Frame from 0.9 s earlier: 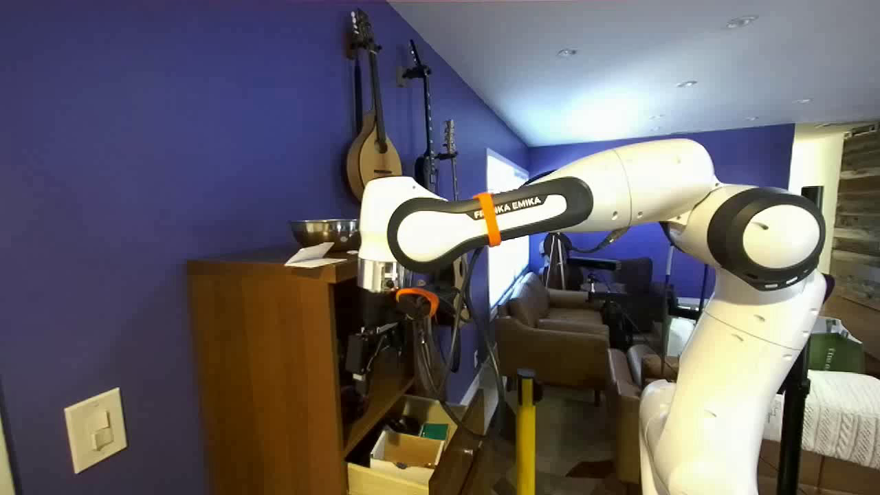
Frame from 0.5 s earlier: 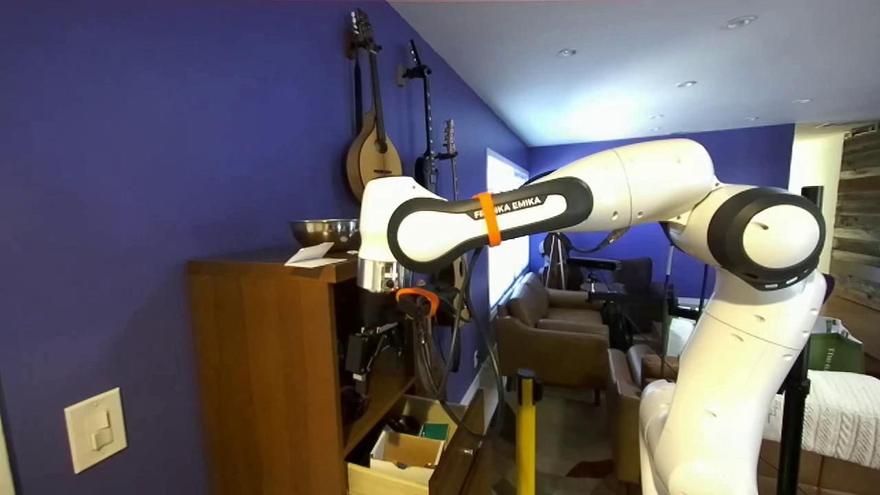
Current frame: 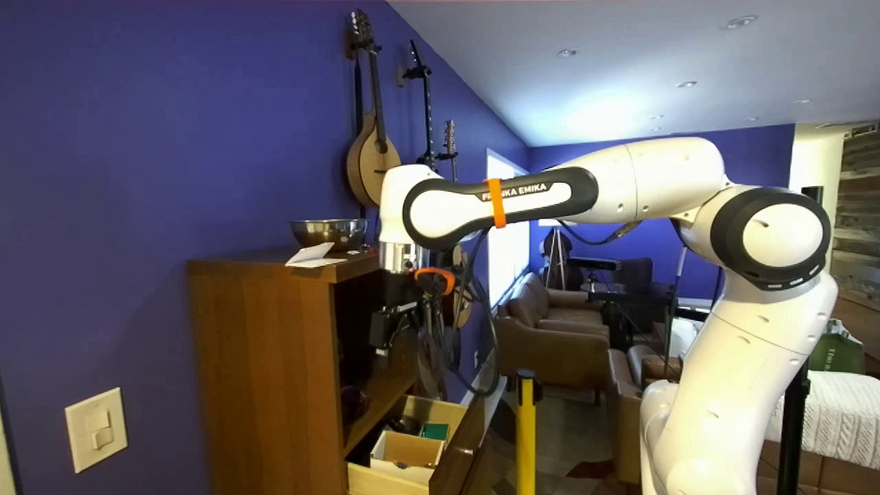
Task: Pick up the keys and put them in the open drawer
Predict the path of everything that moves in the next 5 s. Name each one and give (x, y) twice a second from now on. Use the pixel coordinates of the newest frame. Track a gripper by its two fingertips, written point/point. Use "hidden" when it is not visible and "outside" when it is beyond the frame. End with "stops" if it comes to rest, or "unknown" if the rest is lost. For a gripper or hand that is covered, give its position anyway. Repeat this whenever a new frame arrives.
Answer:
gripper: (410, 350)/(384, 366) (441, 273)/(416, 273) (392, 222)/(362, 218) (398, 221)/(371, 224) (395, 226)/(372, 233) (383, 243)/(365, 252) (371, 245)/(362, 249) (367, 240)/(354, 246) (364, 241)/(352, 245) (355, 246)/(350, 248) (372, 235)/(366, 236)

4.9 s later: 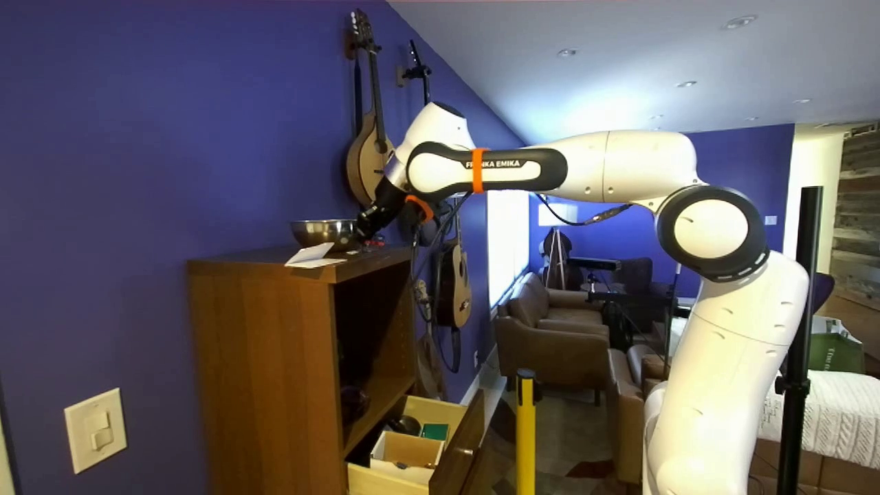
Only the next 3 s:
keys with red keychain: (367, 246) (416, 242) (447, 303) (451, 347) (430, 389) (414, 423) (409, 447)
gripper: (367, 238)/(362, 240) (416, 226)/(411, 228) (446, 288)/(442, 291) (451, 347)/(447, 351) (430, 371)/(425, 375) (409, 412)/(404, 416) (407, 423)/(396, 431)

